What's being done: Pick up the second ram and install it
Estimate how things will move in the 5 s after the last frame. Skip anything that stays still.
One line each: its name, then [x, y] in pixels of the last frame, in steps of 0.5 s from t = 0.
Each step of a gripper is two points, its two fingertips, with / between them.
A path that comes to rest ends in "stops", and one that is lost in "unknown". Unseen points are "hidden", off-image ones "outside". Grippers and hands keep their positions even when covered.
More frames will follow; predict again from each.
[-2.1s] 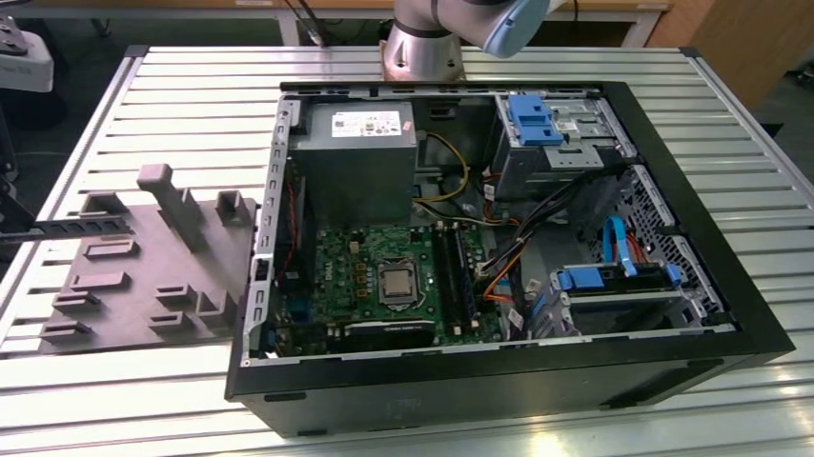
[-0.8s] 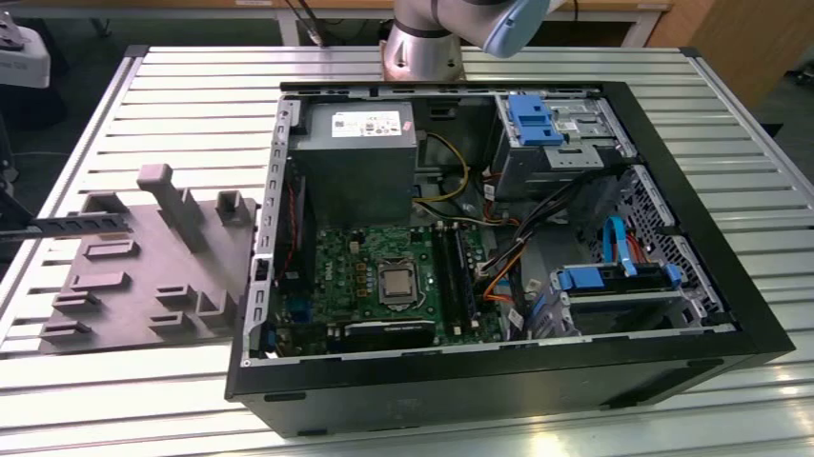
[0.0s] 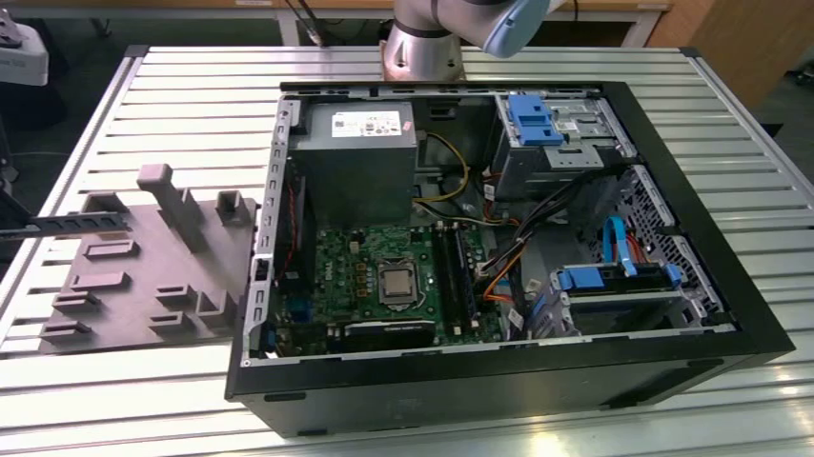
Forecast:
RAM stick: [48, 226] [48, 225] [47, 225] [45, 224] [44, 223] [43, 222] [42, 221] [40, 220] [38, 218] stops
gripper: [17, 230]/[17, 232] [16, 230]/[16, 231] [15, 229]/[14, 231] [15, 228]/[14, 230] [14, 228]/[13, 229] [13, 227]/[12, 228] [11, 226]/[10, 227] [10, 224]/[9, 226] [7, 223]/[7, 224] stops

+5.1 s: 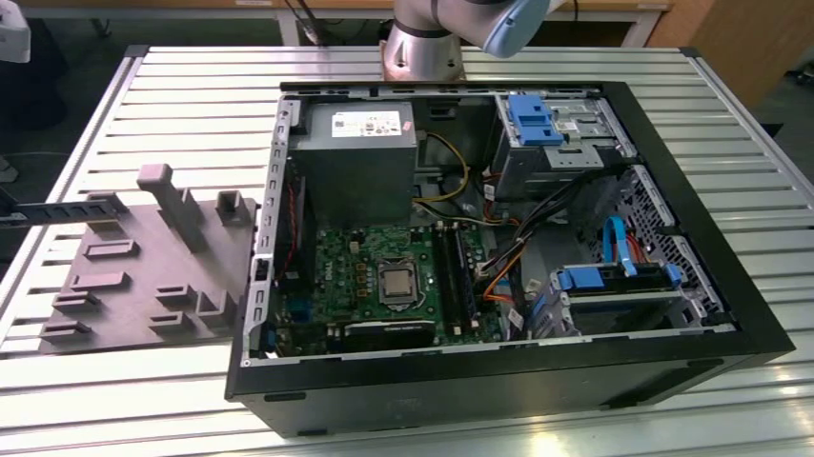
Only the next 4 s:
RAM stick: [34, 215] [32, 212] [30, 210] [28, 208] [25, 207] [23, 205] [20, 203] [17, 201] [14, 199]
gripper: [2, 218]/[1, 220] outside outside outside outside outside outside stops

